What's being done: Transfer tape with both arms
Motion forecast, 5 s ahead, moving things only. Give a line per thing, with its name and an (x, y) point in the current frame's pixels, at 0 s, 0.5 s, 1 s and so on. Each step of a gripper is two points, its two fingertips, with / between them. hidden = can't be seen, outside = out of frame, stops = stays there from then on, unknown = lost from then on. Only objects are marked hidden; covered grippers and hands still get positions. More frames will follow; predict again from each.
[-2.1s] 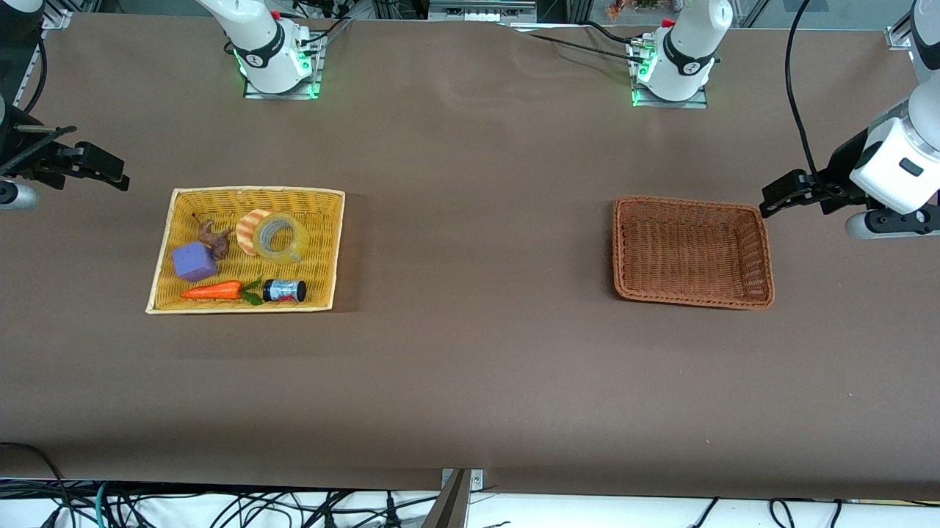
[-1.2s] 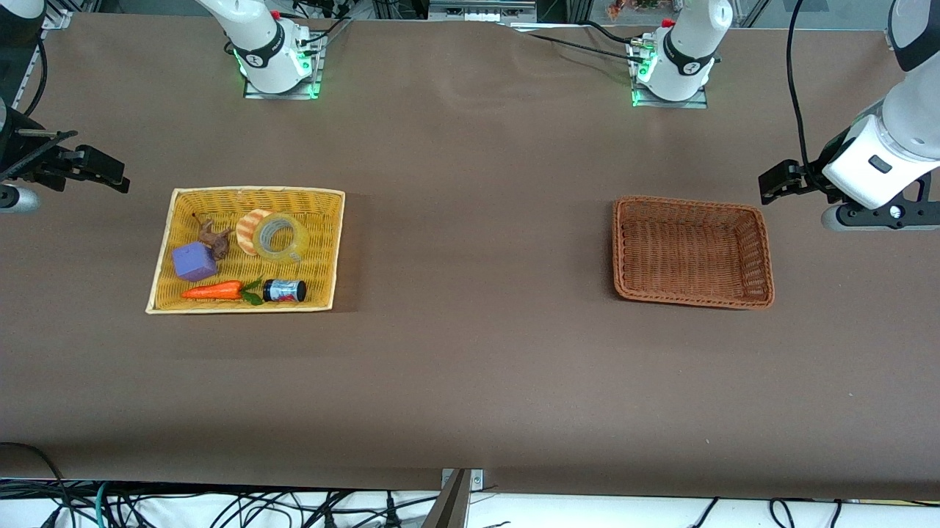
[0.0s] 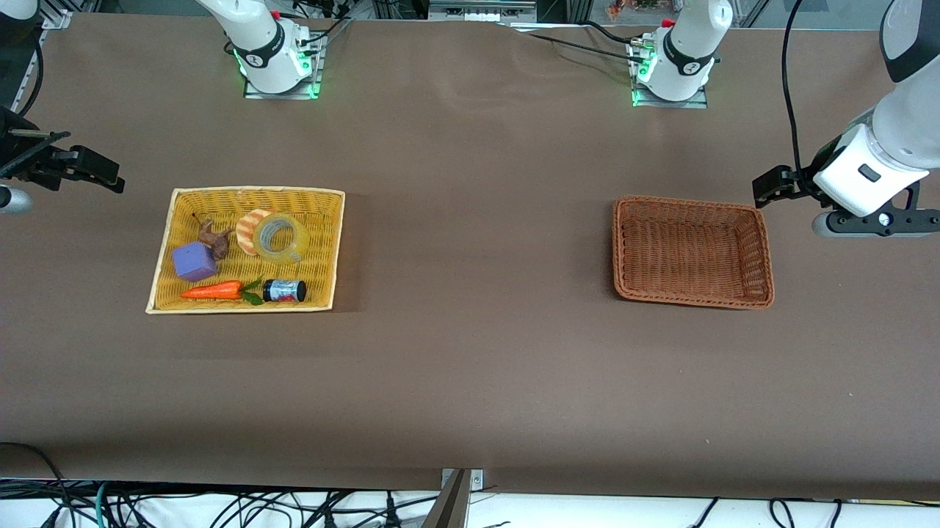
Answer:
yellowish tape roll: (280, 238) (280, 238) (280, 238) (280, 238) (280, 238) (280, 238) (280, 238) (280, 238) (309, 234) (392, 225) (461, 226)
robot's left gripper: (759, 201)/(819, 201) (761, 204)/(821, 204) (773, 210)/(831, 209) (774, 210)/(832, 209) (775, 210)/(833, 209) (776, 211)/(834, 209) (778, 211)/(836, 209) (784, 211)/(843, 209) (785, 211)/(844, 209) (785, 211)/(844, 209) (767, 217)/(824, 217)
robot's right gripper: (61, 185)/(120, 187) (61, 185)/(119, 187) (68, 189)/(125, 191) (149, 231)/(198, 231) (248, 242)/(288, 246) (267, 238)/(304, 242) (273, 240)/(309, 244) (292, 245)/(302, 246) (307, 238)/(316, 239) (418, 221)/(428, 222) (480, 227)/(489, 229)

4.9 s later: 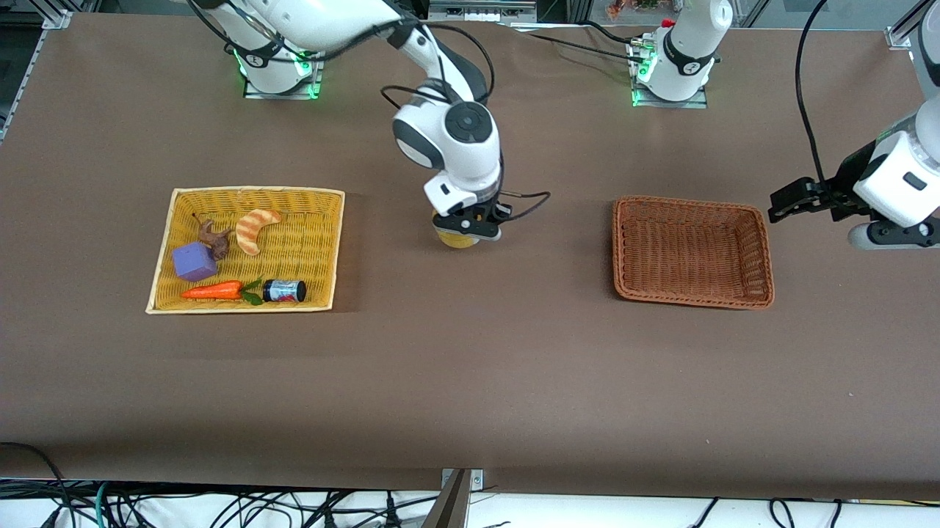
yellowish tape roll: (460, 226) (468, 229) (471, 229) (472, 229) (472, 229) (472, 229) (472, 232) (472, 231) (513, 230) (577, 229) (642, 229)
robot's left gripper: (772, 216)/(829, 215) (697, 195)/(751, 197) (606, 187)/(657, 186) (561, 210)/(607, 209) (506, 219)/(548, 215) (466, 211)/(502, 208) (462, 210)/(490, 207) (470, 220)/(501, 215) (481, 219)/(489, 218) (528, 235)/(538, 234) (654, 229)/(665, 231)
robot's right gripper: (476, 226)/(485, 227) (483, 231)/(492, 232) (468, 238)/(495, 242) (307, 245)/(358, 240) (148, 225)/(202, 224) (51, 219)/(112, 218) (28, 170)/(94, 171) (67, 168)/(126, 166) (48, 179)/(106, 180) stops

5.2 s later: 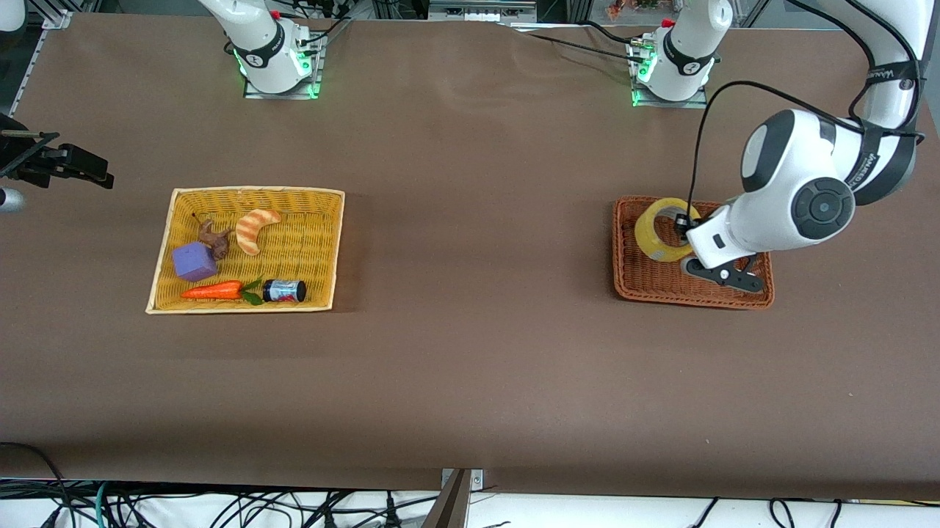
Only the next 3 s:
yellowish tape roll: (667, 229) (671, 242) (664, 248) stops
robot's left gripper: (684, 235)/(695, 238) (686, 248)/(694, 251) (676, 248)/(690, 254) (705, 249)/(737, 260) (745, 233)/(793, 248) (752, 234)/(805, 247) (765, 231)/(821, 241)

